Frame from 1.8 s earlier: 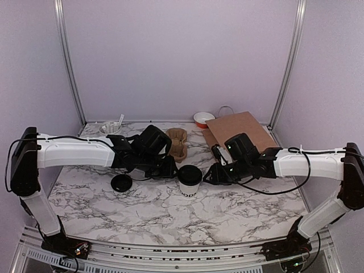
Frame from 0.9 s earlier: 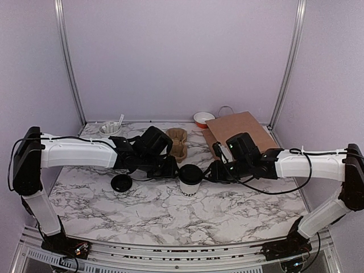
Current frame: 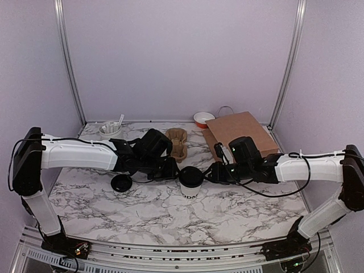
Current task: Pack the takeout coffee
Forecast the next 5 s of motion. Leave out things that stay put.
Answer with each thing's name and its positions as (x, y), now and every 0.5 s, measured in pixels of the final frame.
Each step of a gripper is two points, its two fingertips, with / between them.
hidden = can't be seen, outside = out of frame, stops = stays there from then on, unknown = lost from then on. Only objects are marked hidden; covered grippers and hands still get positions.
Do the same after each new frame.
robot's left gripper: (173, 176)/(180, 175) (173, 177)/(180, 176) (173, 178)/(180, 177) (173, 177)/(179, 176) (172, 181)/(179, 181) (167, 178)/(174, 178) (169, 166)/(176, 165) (171, 172)/(178, 171) stops
robot's right gripper: (202, 177)/(208, 178) (202, 177)/(208, 178) (203, 178)/(208, 179) (202, 175)/(207, 176) (198, 170)/(204, 170) (200, 169)/(205, 169) (204, 178)/(210, 179) (200, 178)/(205, 179) stops

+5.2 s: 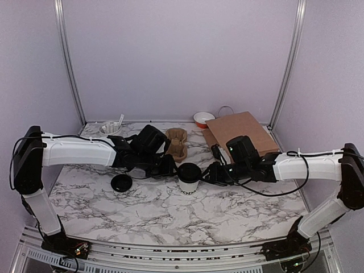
robot's left gripper: (172, 174)/(179, 173) (170, 169)/(178, 168) (174, 157)/(182, 156) (179, 164)/(186, 164) (176, 171)/(183, 171) (168, 170)/(175, 169) (168, 172)/(175, 171) (169, 173)/(176, 172) stops
robot's right gripper: (200, 178)/(205, 179) (201, 172)/(207, 173) (198, 167)/(203, 167) (192, 169)/(198, 169) (188, 167)/(194, 166) (186, 165)/(192, 163) (202, 163)/(207, 162) (198, 173)/(202, 173) stops

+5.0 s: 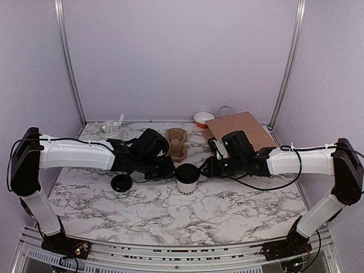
robot's left gripper: (170, 175)/(177, 174) (168, 179)/(175, 178) (166, 170)/(174, 169) (170, 171)/(176, 170) (170, 172)/(177, 171) (170, 174)/(176, 173) (170, 175)/(177, 174) (169, 178)/(176, 177) (167, 174)/(174, 173) (170, 165)/(177, 164) (172, 168)/(178, 167)
robot's right gripper: (199, 171)/(203, 172) (200, 170)/(205, 170) (201, 169)/(206, 170) (201, 174)/(206, 174) (199, 174)/(203, 174) (198, 174)/(203, 175) (199, 171)/(203, 172) (197, 166)/(202, 166) (200, 163)/(205, 163) (203, 178)/(208, 178) (200, 176)/(204, 177)

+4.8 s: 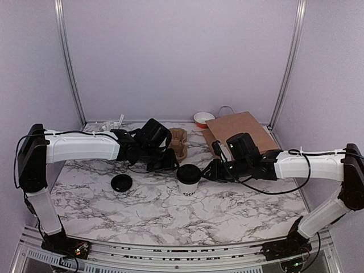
robot's left gripper: (171, 168)/(178, 167) (171, 170)/(178, 169) (166, 177)/(173, 176) (162, 173)/(169, 172) (166, 176)/(173, 175) (167, 176)/(174, 175) (168, 177)/(174, 176) (168, 177)/(175, 175) (167, 173)/(174, 172) (165, 165)/(172, 164) (165, 165)/(172, 164)
robot's right gripper: (201, 175)/(205, 176) (198, 176)/(202, 176) (197, 173)/(201, 174) (196, 172)/(201, 173) (197, 174)/(201, 175) (196, 176)/(200, 177) (196, 176)/(199, 177) (197, 174)/(200, 174) (196, 166)/(197, 166) (186, 158)/(186, 158) (185, 172)/(185, 172)

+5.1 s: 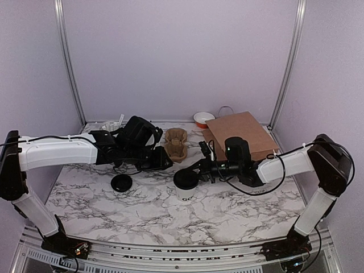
robot's left gripper: (166, 165)/(171, 164) (181, 155)/(181, 155) (186, 173)/(186, 173) (185, 170)/(185, 170) (181, 158)/(181, 158) (179, 161)/(179, 161) (182, 159)/(182, 159) (183, 173)/(183, 173) (184, 166)/(184, 166) (182, 157)/(182, 157) (181, 159)/(181, 159)
robot's right gripper: (184, 172)/(184, 172) (194, 141)/(194, 141) (197, 154)/(197, 154) (195, 158)/(195, 158) (190, 164)/(190, 164) (190, 172)/(190, 172) (193, 156)/(193, 156) (193, 159)/(193, 159) (194, 159)/(194, 159) (189, 173)/(189, 173) (190, 165)/(191, 165)

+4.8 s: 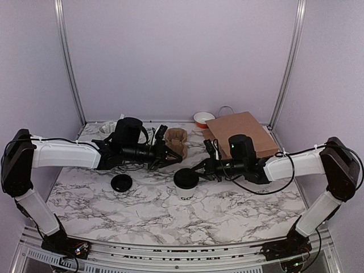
white coffee cup with black lid: (186, 184) (186, 184) (186, 184) (186, 184) (186, 185) (194, 185) (236, 184) (262, 180) (266, 178) stops
robot's left gripper: (181, 159)/(181, 159) (167, 147)/(175, 142) (140, 145)/(158, 138) (137, 148)/(156, 142) (137, 148)/(156, 142) (138, 149)/(157, 143) (142, 148)/(160, 142) (144, 147)/(163, 142) stops
robot's right gripper: (190, 171)/(190, 171) (180, 152)/(193, 154) (179, 175)/(199, 167) (176, 178)/(196, 169) (178, 181)/(196, 172) (182, 181)/(199, 174) (229, 176)/(245, 174) (263, 170)/(278, 172) (261, 168)/(280, 171) (260, 167)/(281, 171) (260, 152)/(281, 156)

